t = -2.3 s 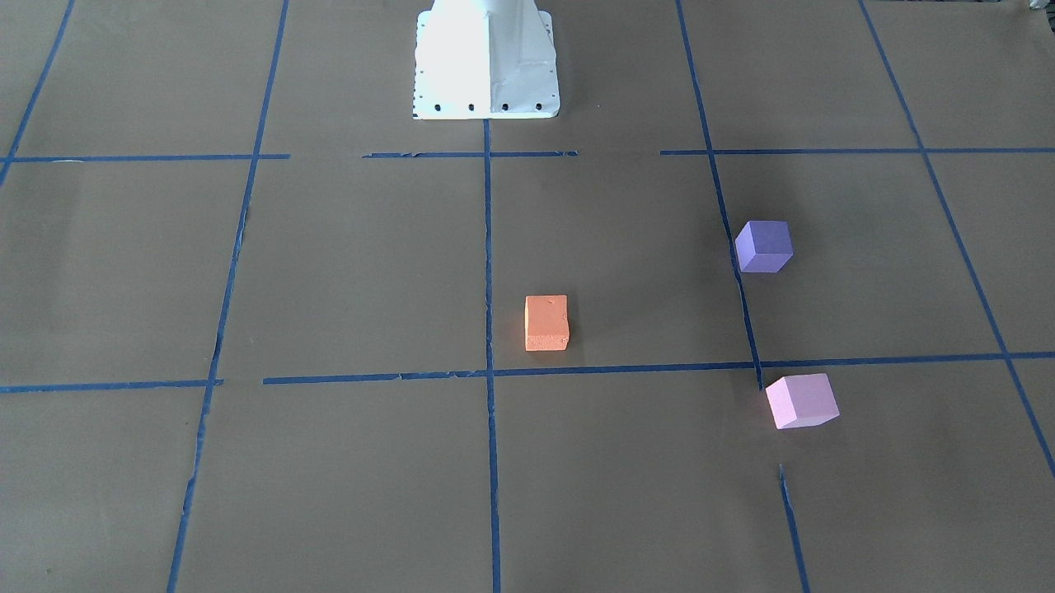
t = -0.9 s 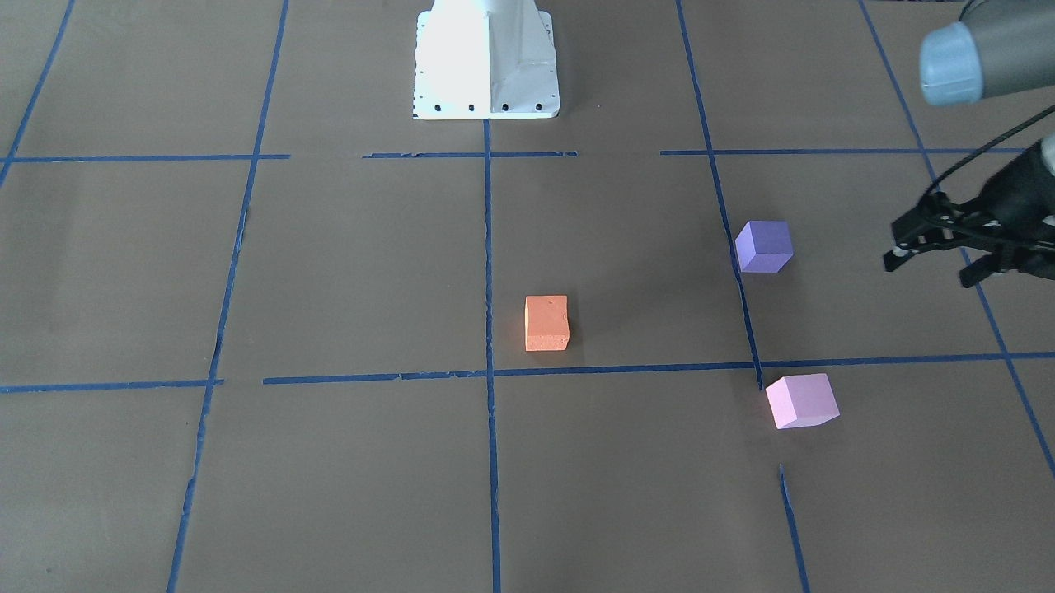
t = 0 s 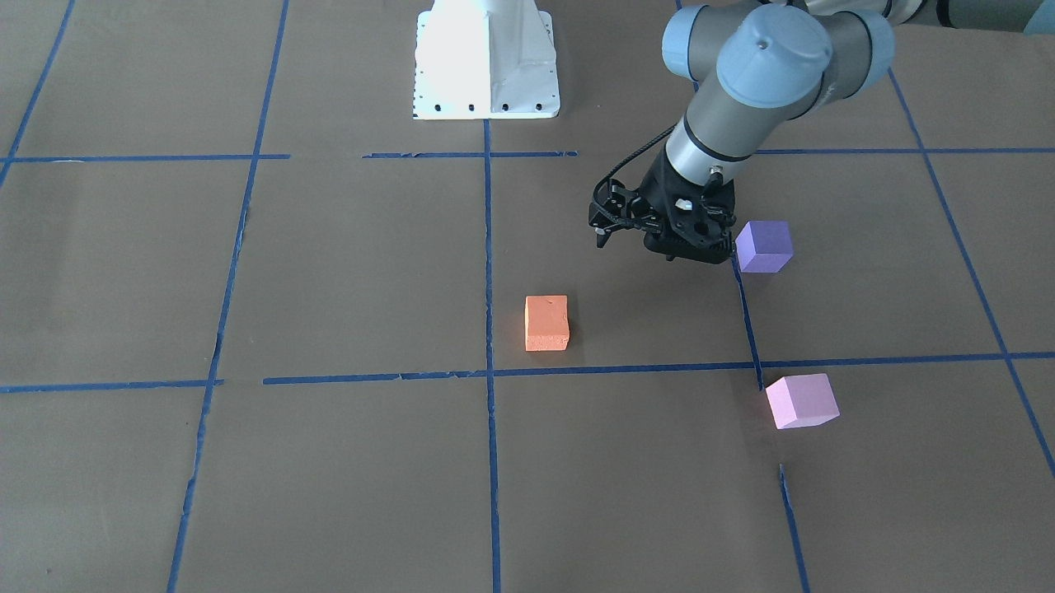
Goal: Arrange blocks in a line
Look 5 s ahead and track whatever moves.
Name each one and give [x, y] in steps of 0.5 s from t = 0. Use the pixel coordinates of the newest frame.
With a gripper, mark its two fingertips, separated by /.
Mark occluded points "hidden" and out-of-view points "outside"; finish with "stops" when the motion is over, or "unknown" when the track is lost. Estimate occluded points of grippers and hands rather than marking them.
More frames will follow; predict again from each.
orange block: [547, 323] [547, 323] [547, 323] [547, 323] [547, 323] [547, 323] [546, 323] [544, 320] [625, 317] [734, 313] [761, 313]
robot's left gripper: [652, 258]/[589, 246] [616, 277]/[554, 270] [587, 304]/[525, 302] [581, 316]/[520, 316] [577, 314]/[518, 314] [572, 321]/[514, 321] [569, 324]/[516, 325] [560, 322]/[527, 322] [643, 286]/[608, 288] [751, 307]/[716, 308] [803, 318]/[768, 317]

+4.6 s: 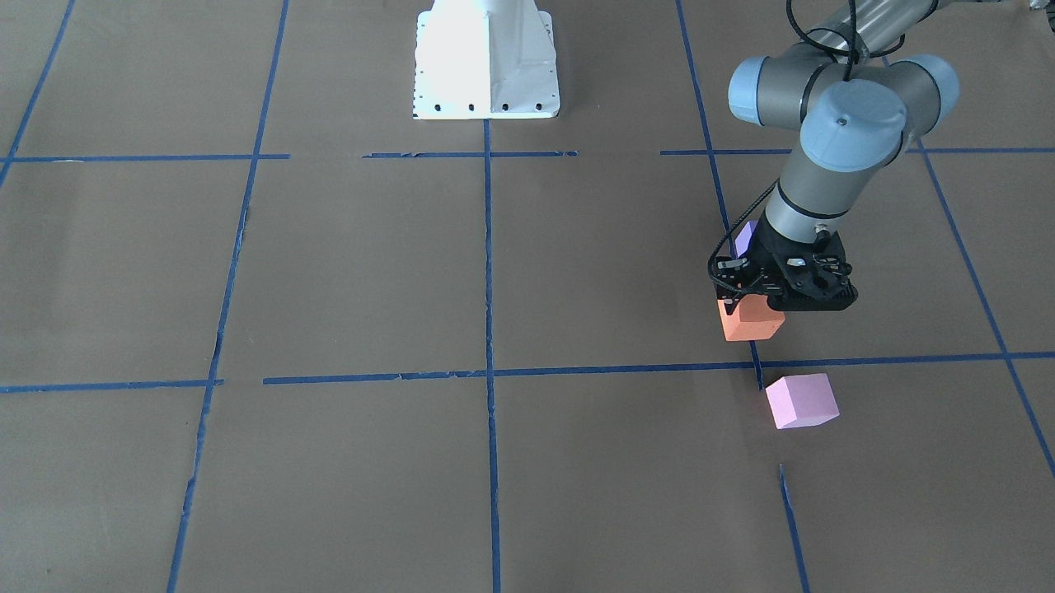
orange block: [750, 313] [763, 312] [777, 312] [789, 311] [775, 302] stops
robot's left gripper: [764, 311]/[728, 311] [806, 318]/[772, 317] [805, 313]/[772, 313] [803, 312]/[770, 312] [791, 304]/[759, 303] [806, 302]/[752, 300] [824, 306]/[765, 304] [888, 300]/[821, 293] [1053, 308]/[971, 290] outside outside

